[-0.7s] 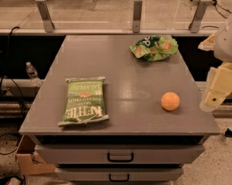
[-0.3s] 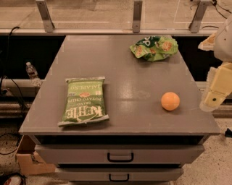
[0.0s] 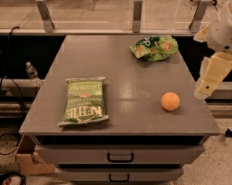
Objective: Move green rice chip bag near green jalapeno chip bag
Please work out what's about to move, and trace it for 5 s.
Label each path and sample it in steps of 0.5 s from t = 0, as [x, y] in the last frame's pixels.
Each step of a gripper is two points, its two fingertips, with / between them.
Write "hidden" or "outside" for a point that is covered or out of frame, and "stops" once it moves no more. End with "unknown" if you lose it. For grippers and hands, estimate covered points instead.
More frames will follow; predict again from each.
green rice chip bag: [154, 48] [154, 48] [154, 48] [154, 48] [154, 48] [154, 48] [155, 50] [153, 51] [146, 49] [133, 48] [115, 52]
robot gripper with yellow fingers: [199, 96]/[195, 38] [183, 73]/[180, 25] [172, 64]/[170, 23] [166, 62]/[164, 28] [165, 62]/[162, 33] [162, 62]/[159, 37] [158, 60]/[158, 45] [156, 53]/[156, 45] [148, 47]/[148, 42] [135, 45]/[134, 39] [118, 50]/[117, 44]

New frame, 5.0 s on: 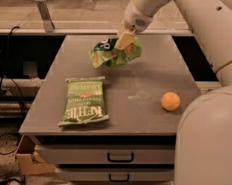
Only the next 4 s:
green rice chip bag: [115, 52] [101, 56] [91, 61] [85, 65] [82, 68] [82, 69] stops
robot gripper with yellow fingers: [118, 50]/[117, 44] [103, 53]/[103, 47] [92, 57]/[93, 51] [86, 62]/[87, 56] [83, 65]/[84, 59] [83, 65]/[84, 59] [81, 71]/[84, 57] [82, 75]/[86, 50] [90, 72]/[92, 39]

